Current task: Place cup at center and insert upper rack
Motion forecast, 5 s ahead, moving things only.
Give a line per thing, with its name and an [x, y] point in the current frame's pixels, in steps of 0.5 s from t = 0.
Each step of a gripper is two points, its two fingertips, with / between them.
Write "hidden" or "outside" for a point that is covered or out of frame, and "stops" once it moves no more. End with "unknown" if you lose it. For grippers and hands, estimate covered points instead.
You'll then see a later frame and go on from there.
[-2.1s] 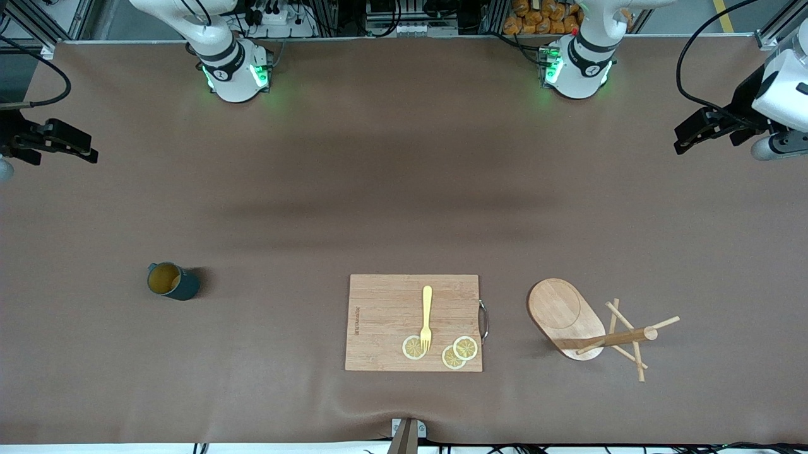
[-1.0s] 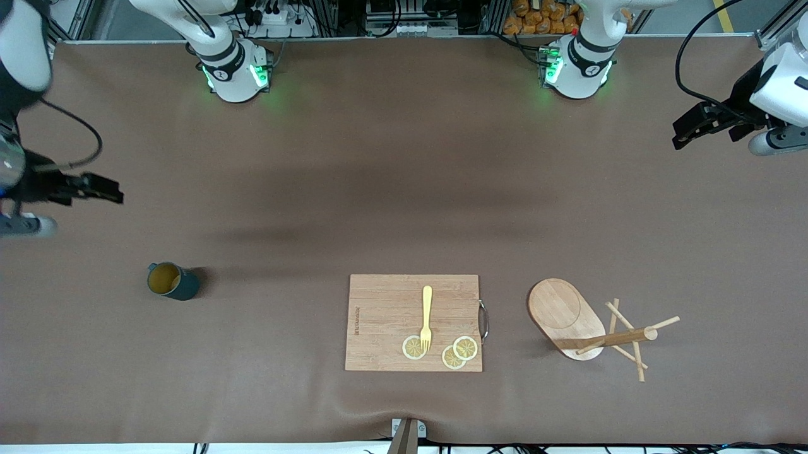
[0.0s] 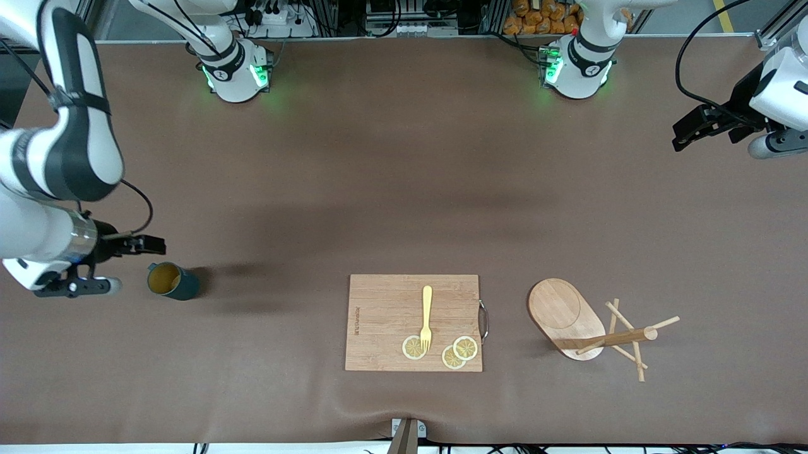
dark teal mug: [173, 281] [173, 281] [173, 281] [173, 281] [180, 285] [234, 285] [307, 266] [364, 234] [400, 195] [412, 170] [412, 166]
robot's right gripper: [121, 252]/[161, 249] [146, 273]/[183, 270] [158, 283]/[192, 280] [174, 282]/[190, 281] [186, 282]/[187, 282] [240, 278]/[242, 278] [310, 254]/[312, 254] [373, 220]/[374, 219] [412, 181]/[414, 180] [426, 160]/[428, 159] [425, 159]/[427, 159]

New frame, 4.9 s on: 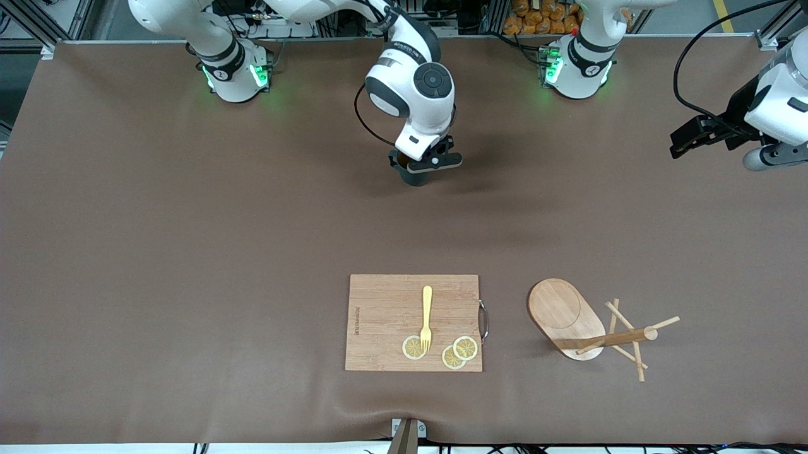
robot's left gripper: [674, 154]/[725, 146] [679, 156]/[729, 147] [678, 157]/[728, 149] [678, 160]/[728, 151] [665, 165]/[715, 157] [610, 178]/[655, 161] [507, 198]/[547, 176] [429, 160]/[467, 138] [374, 151]/[407, 129] [354, 145]/[382, 124] [361, 145]/[385, 125]
robot's right gripper: [426, 159]/[427, 159] [424, 160]/[426, 160] [423, 161]/[429, 161] [421, 161]/[439, 160] [406, 157]/[439, 152] [290, 153]/[337, 148] [137, 157]/[190, 153] [40, 165]/[95, 161] outside/[52, 162] [10, 161]/[66, 157] [19, 155]/[74, 151]

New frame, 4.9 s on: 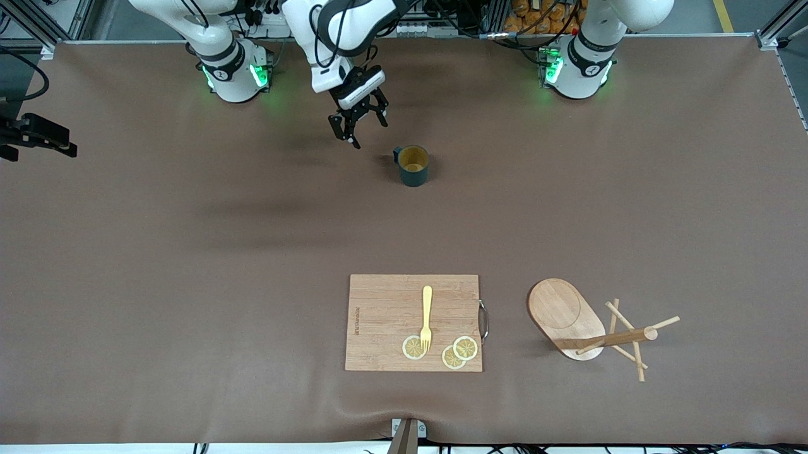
dark teal mug: [412, 165] [412, 165] [412, 165] [412, 165] [412, 165] [412, 166] [413, 166] [402, 160] [396, 152] [401, 154] [416, 165]
robot's left gripper: [358, 146]/[383, 126] [368, 149]/[390, 129] [381, 152]/[400, 132] [385, 160]/[404, 140] [393, 166]/[409, 148] [399, 166]/[408, 155] [400, 165]/[403, 160] [385, 159]/[389, 155] [375, 150]/[380, 146] [378, 150]/[382, 145] [388, 160]/[393, 154]
robot's right gripper: [19, 155]/[73, 151] [19, 156]/[73, 151] [16, 156]/[71, 152] [12, 160]/[67, 156] [6, 161]/[61, 157] [3, 158]/[59, 153] outside/[49, 152] outside/[42, 157] outside/[44, 161] outside/[54, 162] outside/[58, 163]

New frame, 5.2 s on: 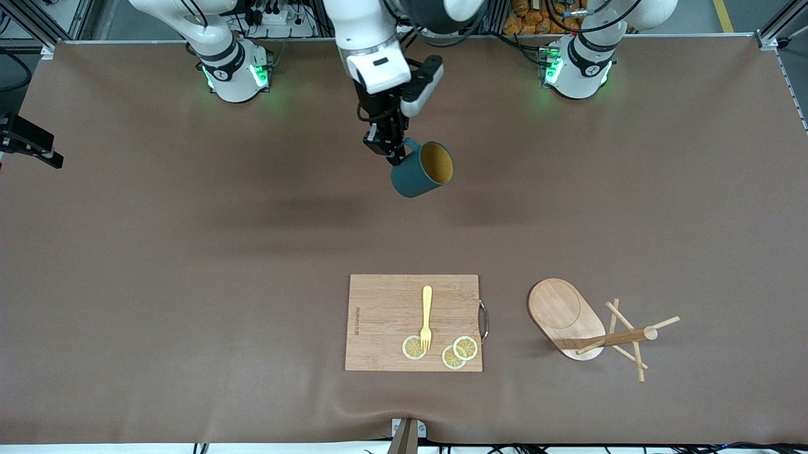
dark teal mug: [422, 169] [445, 190] [471, 216] [495, 237] [516, 255] [531, 267] [544, 279] [554, 283] [561, 280] [568, 277] [576, 277]
robot's left gripper: [395, 163]/[399, 156] [417, 181]/[421, 174] [447, 207]/[450, 199] [486, 234]/[488, 224] [501, 242]/[502, 233] [521, 254]/[522, 244] [545, 269]/[546, 259] [557, 274]/[557, 264] [573, 267]/[573, 258] [575, 264]/[576, 256] [585, 264]/[586, 256]
robot's right gripper: [1, 169]/[59, 163] [4, 170]/[61, 164] [17, 171]/[75, 164] [18, 172]/[76, 164] [23, 173]/[78, 165] [21, 171]/[76, 167] [24, 169]/[78, 166] stops

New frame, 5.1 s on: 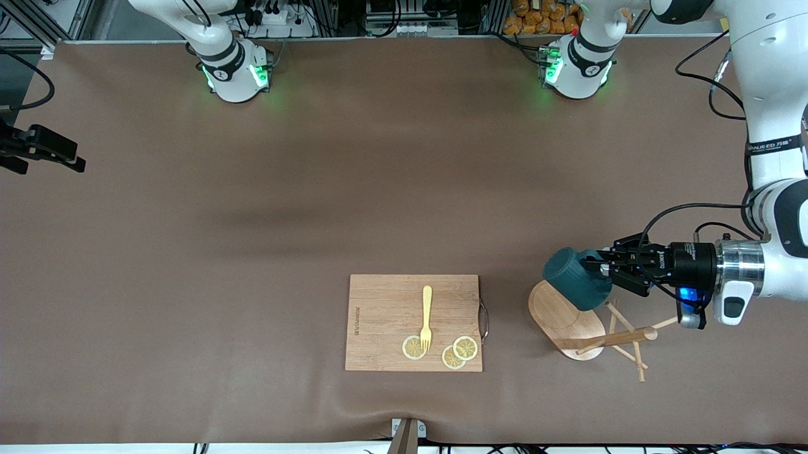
dark teal mug: [577, 277] [583, 278] [591, 280] [596, 285] [601, 290] [605, 294] [609, 301] [610, 309] [608, 312] stops
robot's left gripper: [586, 264]/[586, 257] [593, 264]/[593, 256] [602, 267]/[601, 260] [606, 274]/[605, 266] [612, 278]/[610, 271] [621, 282]/[619, 274] [623, 288]/[620, 280] [625, 296]/[622, 288] [621, 298]/[618, 291] [617, 302]/[614, 294] [618, 305]/[613, 292]

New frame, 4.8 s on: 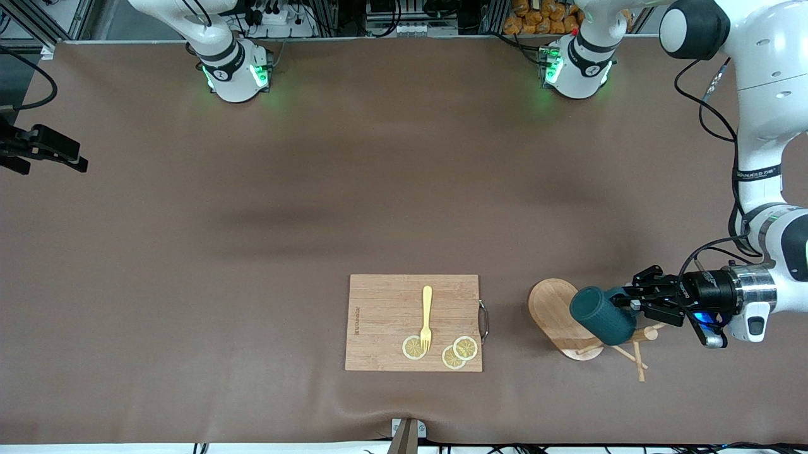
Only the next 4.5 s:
robot's left gripper: [616, 302]/[613, 294] [626, 313]/[616, 286] [654, 318]/[636, 281] [670, 296]/[660, 262] [681, 273]/[686, 242] [689, 242]/[716, 216] [702, 218]/[741, 200] [687, 199]/[732, 187] [692, 186]/[743, 177] [686, 178]/[738, 170]

